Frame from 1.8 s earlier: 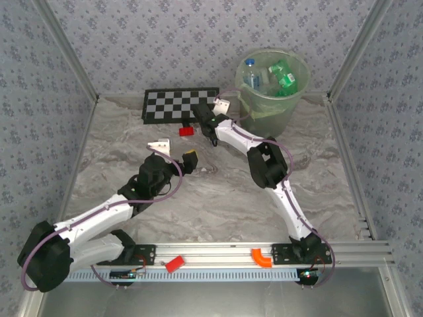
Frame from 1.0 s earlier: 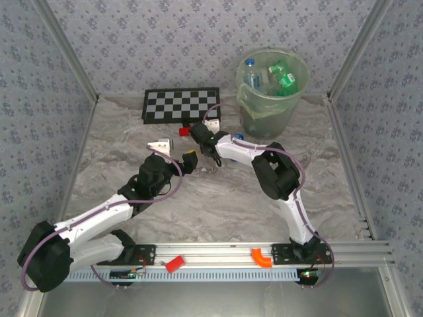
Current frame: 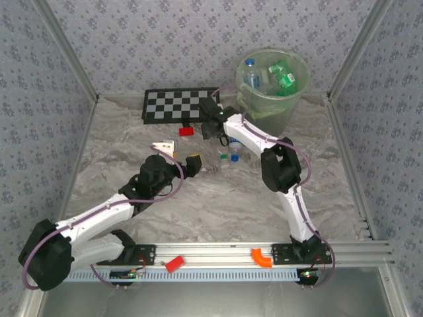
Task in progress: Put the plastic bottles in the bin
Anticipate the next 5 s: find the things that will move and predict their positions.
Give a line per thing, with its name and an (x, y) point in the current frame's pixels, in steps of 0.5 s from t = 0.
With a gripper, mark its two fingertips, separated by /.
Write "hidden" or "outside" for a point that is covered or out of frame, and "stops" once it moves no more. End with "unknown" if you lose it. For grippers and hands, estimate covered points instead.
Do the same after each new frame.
clear bottle with green and white label: (221, 149) (221, 149) (221, 149) (219, 139) (227, 116) (254, 92) (269, 78) (273, 76) stops
robot's left gripper: (177, 152)/(198, 154) (177, 152)/(198, 155) (177, 152)/(198, 155) (177, 152)/(198, 154) (177, 152)/(198, 155) (183, 152)/(204, 156) (186, 141)/(207, 145) stops
robot's right gripper: (210, 133)/(227, 131) (211, 140)/(225, 136) (214, 143)/(226, 139) (209, 134)/(221, 130) (213, 105)/(227, 102) (251, 75)/(264, 77) (278, 54)/(291, 57) (270, 58)/(283, 58) (265, 64)/(284, 64) (273, 53)/(290, 53) (269, 64)/(280, 64)

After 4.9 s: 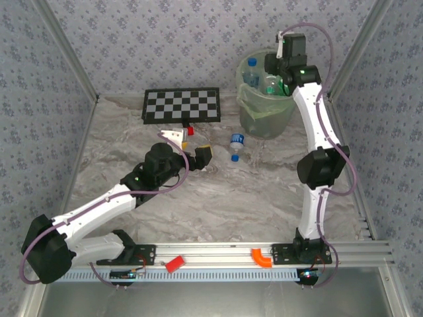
clear bottle with green and white label: (273, 77) (273, 77) (274, 77) (274, 77) (273, 82) (272, 83) (272, 81) (270, 85) (270, 86) (274, 85) (278, 83)
green plastic bottle: (284, 78) (284, 78) (284, 78) (284, 79) (283, 78) (282, 78) (281, 79) (278, 79) hidden (270, 75) (268, 75)
robot's right gripper: (271, 60)/(283, 60) (270, 67)/(281, 67) (273, 67)/(288, 68) (280, 60)/(297, 61) (275, 73)/(288, 75) (272, 72)/(293, 74) (271, 69)/(291, 74) (267, 73)/(281, 75) (263, 78)/(277, 77) (267, 77)/(281, 78) (276, 79)/(293, 82)

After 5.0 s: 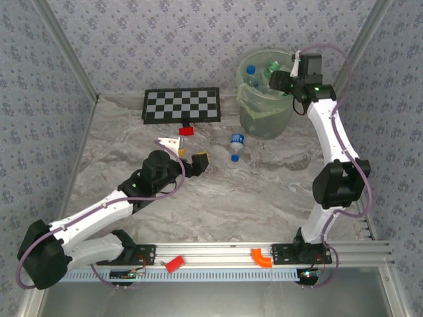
clear bottle with blue label: (237, 144) (237, 144) (237, 144) (237, 144) (237, 144) (236, 145) (231, 151) (225, 166) (222, 172) (222, 172) (222, 164)
robot's left gripper: (184, 150)/(205, 153) (184, 150)/(205, 153) (182, 153)/(204, 156) (170, 161)/(192, 161) (168, 162)/(189, 162) (169, 162)/(190, 162) (169, 162)/(190, 162) (171, 162)/(192, 163) (176, 164)/(196, 166) stops
robot's right gripper: (276, 79)/(294, 82) (286, 71)/(310, 77) (254, 106)/(278, 105) (223, 141)/(248, 134) (228, 148)/(248, 146) (231, 148)/(245, 148) (225, 159)/(236, 157) (218, 182)/(237, 178) (217, 159)/(235, 157) (214, 163)/(229, 160) (216, 163)/(228, 161)

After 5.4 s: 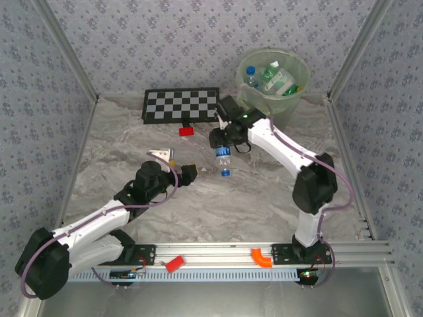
clear bottle with blue label: (223, 155) (239, 111) (257, 76) (266, 54) (265, 55) stops
robot's left gripper: (174, 163)/(194, 164) (183, 146)/(203, 149) (187, 138)/(208, 141) (185, 137)/(207, 140) (183, 137)/(205, 140) stops
robot's right gripper: (216, 143)/(228, 141) (232, 96)/(245, 95) (263, 48)/(277, 50) (269, 38)/(282, 39) (264, 37)/(277, 37) (255, 52)/(274, 50) (265, 45)/(281, 45) (261, 34)/(274, 34) (255, 42)/(268, 43) (262, 56)/(277, 58) (279, 30)/(295, 35)

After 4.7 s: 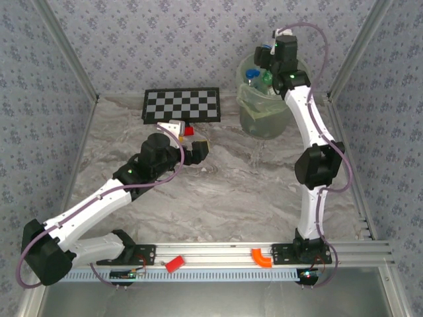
clear bottle with blue label: (262, 56) (264, 56) (264, 56) (264, 56) (264, 56) (264, 56) (265, 56) (265, 56) (266, 55) (270, 48) (274, 44)
robot's left gripper: (182, 139)/(205, 142) (184, 140)/(207, 143) (191, 115)/(214, 118) (222, 59)/(243, 63) (231, 70)/(250, 76) (225, 75)/(246, 81) (221, 81)/(242, 88) (220, 83)/(240, 90) (219, 85)/(239, 92) (218, 84)/(238, 91) (216, 87)/(236, 94)
robot's right gripper: (263, 51)/(279, 53) (283, 37)/(297, 43) (276, 53)/(288, 60) (285, 52)/(306, 58) (285, 59)/(309, 64) (285, 46)/(302, 52) (277, 48)/(290, 55) (266, 52)/(277, 59) (264, 52)/(274, 59) (264, 53)/(271, 58) (277, 34)/(287, 36)

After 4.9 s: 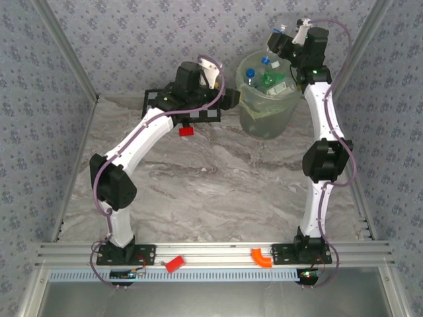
clear bottle with blue label: (274, 43) (275, 51) (276, 58) (277, 65) (277, 66) stops
robot's left gripper: (217, 86)/(237, 93) (214, 89)/(235, 96) (213, 87)/(234, 95) (214, 88)/(234, 95) (214, 87)/(234, 94) (214, 87)/(234, 94) (214, 88)/(235, 94) (214, 89)/(234, 95) (198, 91)/(221, 96) (154, 125)/(180, 126) (114, 154)/(138, 150)
robot's right gripper: (272, 37)/(281, 41) (281, 41)/(294, 40) (271, 57)/(282, 54) (272, 63)/(291, 55) (288, 40)/(302, 38) (284, 50)/(290, 50) (271, 59)/(277, 58) (278, 57)/(287, 56) (286, 68)/(302, 67) (278, 127)/(303, 126) (280, 156)/(304, 156)

